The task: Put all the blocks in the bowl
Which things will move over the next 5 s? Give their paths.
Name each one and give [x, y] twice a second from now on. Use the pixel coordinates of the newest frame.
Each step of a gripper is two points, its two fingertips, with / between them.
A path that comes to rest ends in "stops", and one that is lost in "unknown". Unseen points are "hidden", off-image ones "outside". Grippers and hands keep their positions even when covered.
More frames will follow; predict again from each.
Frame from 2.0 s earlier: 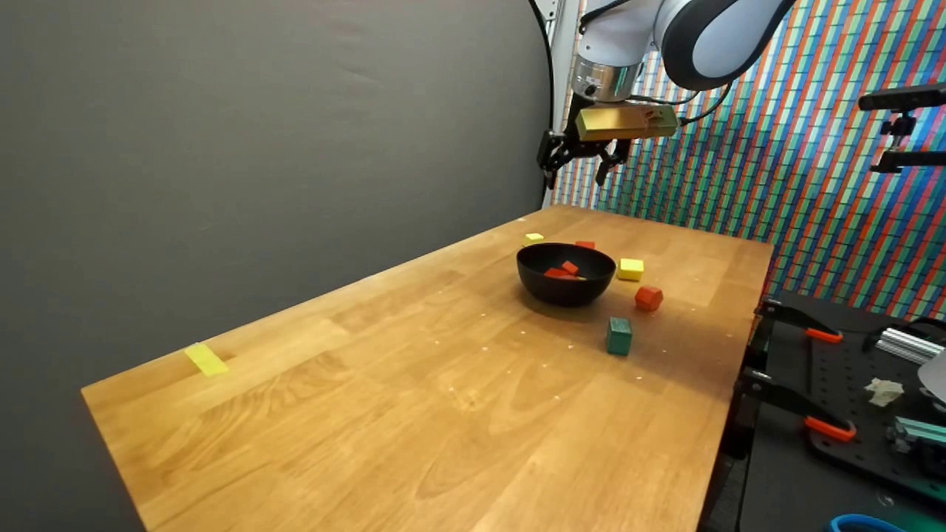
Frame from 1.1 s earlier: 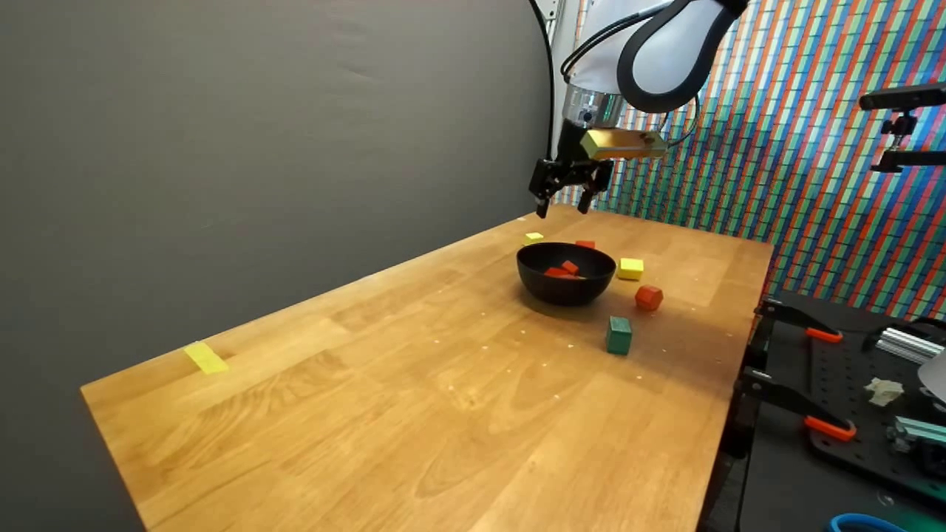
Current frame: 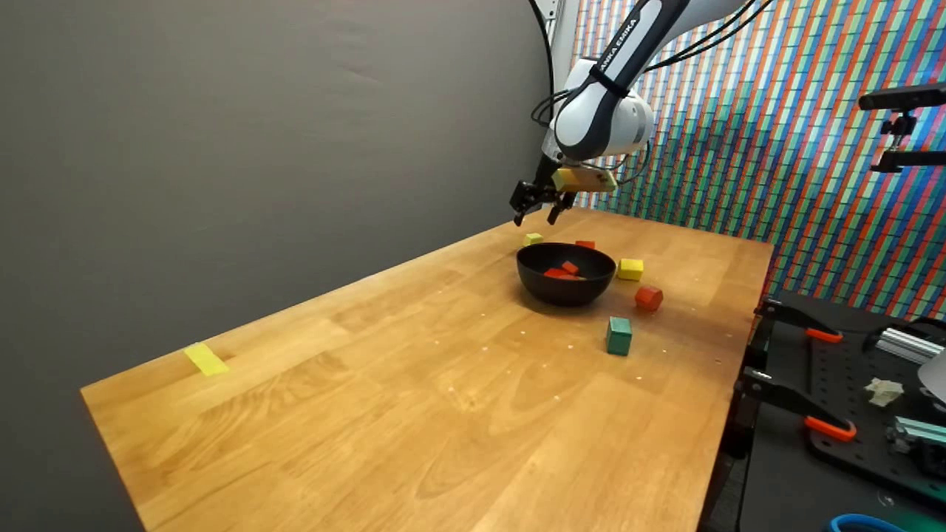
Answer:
small yellow block: [534, 241] [534, 241] [533, 231] [546, 242] [569, 271] [578, 282] stops
large red cube: [585, 250] [585, 250] [585, 250] [585, 250] [585, 250] [585, 250] [585, 250] [585, 250] [585, 250] [579, 234] [569, 206]
gripper: [550, 224]/[519, 226] [542, 241]/[520, 243] [537, 241]/[525, 243] [542, 228]/[527, 227] [585, 240]/[563, 239] [617, 218]/[574, 217] [649, 217]/[603, 218] [620, 237]/[577, 234] [602, 244]/[564, 240] [588, 255]/[569, 252] [578, 224]/[558, 222]

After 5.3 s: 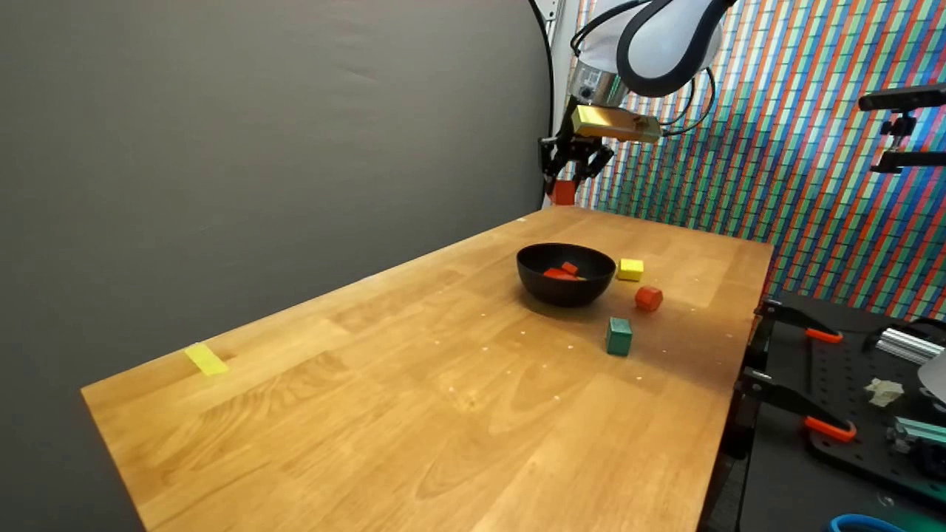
large red cube: [563, 192] [557, 220] [566, 269] stops
green block: [618, 335] [618, 335] [618, 335] [618, 335] [618, 335] [618, 335] [619, 335] [619, 321] [601, 250] [562, 254] [537, 263]
gripper: [569, 195]/[549, 193] [562, 222]/[540, 222] [586, 239]/[548, 239] [638, 225]/[589, 223] [655, 256]/[603, 257] [652, 304]/[598, 307] [644, 339]/[604, 343] [629, 343]/[610, 345] [607, 263]/[591, 265] [564, 229]/[550, 229] [571, 232]/[538, 235]

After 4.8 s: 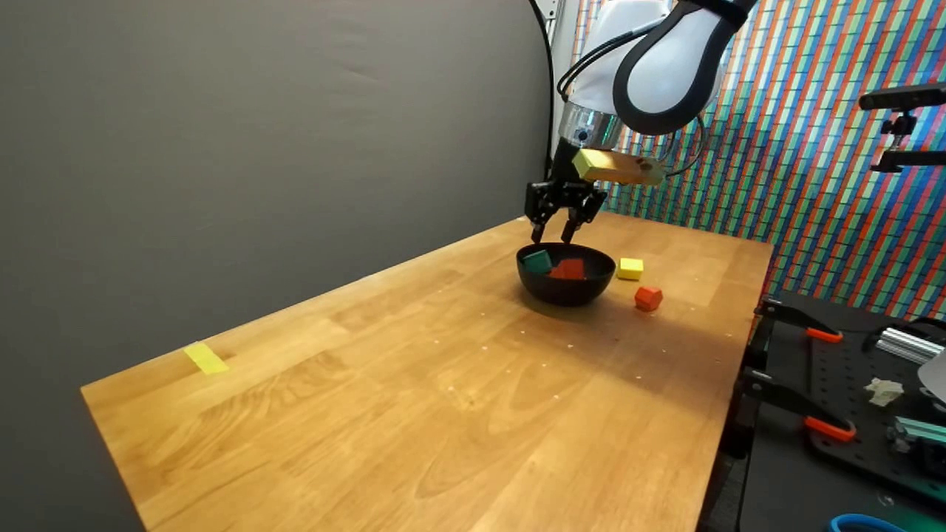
red hexagonal block: [647, 299] [647, 299] [647, 299] [647, 299] [647, 299] [647, 299] [642, 288] [617, 249] [575, 209] [553, 234] [540, 260]
gripper: [563, 242]/[537, 243] [585, 198]/[554, 204] [598, 204]/[569, 213] [645, 235]/[616, 249] [664, 275]/[637, 282] [660, 293]/[636, 300] [647, 298]/[634, 303] [621, 247]/[612, 255] [575, 204]/[565, 210] [575, 225]/[557, 236] [612, 204]/[587, 219]

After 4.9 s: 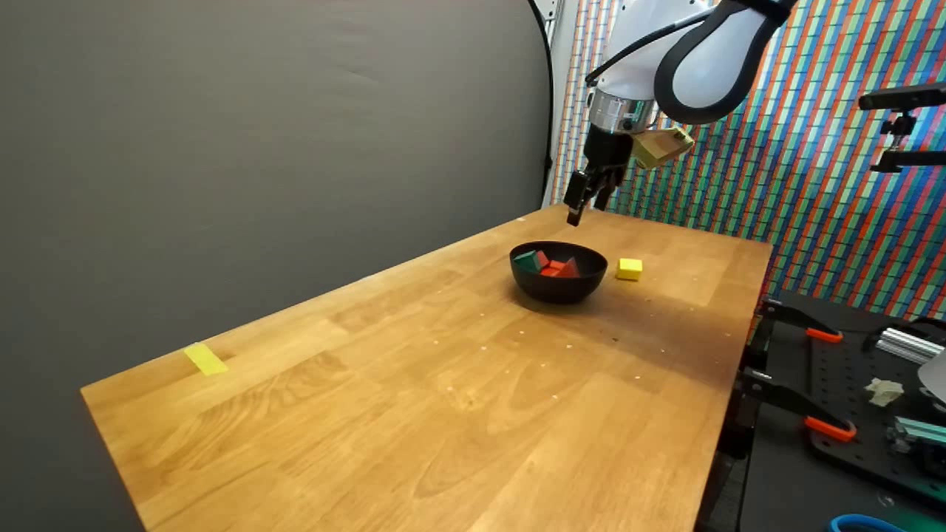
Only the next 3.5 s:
yellow cube: [630, 269] [630, 269] [630, 269] [630, 269] [623, 265] [608, 254] [583, 237] [557, 220]
gripper: [598, 210]/[574, 225] [631, 202]/[605, 217] [662, 239]/[644, 257] [650, 254]/[636, 271] [638, 262]/[631, 270] [624, 239]/[617, 246] [615, 203]/[608, 210] [570, 212]/[564, 219]

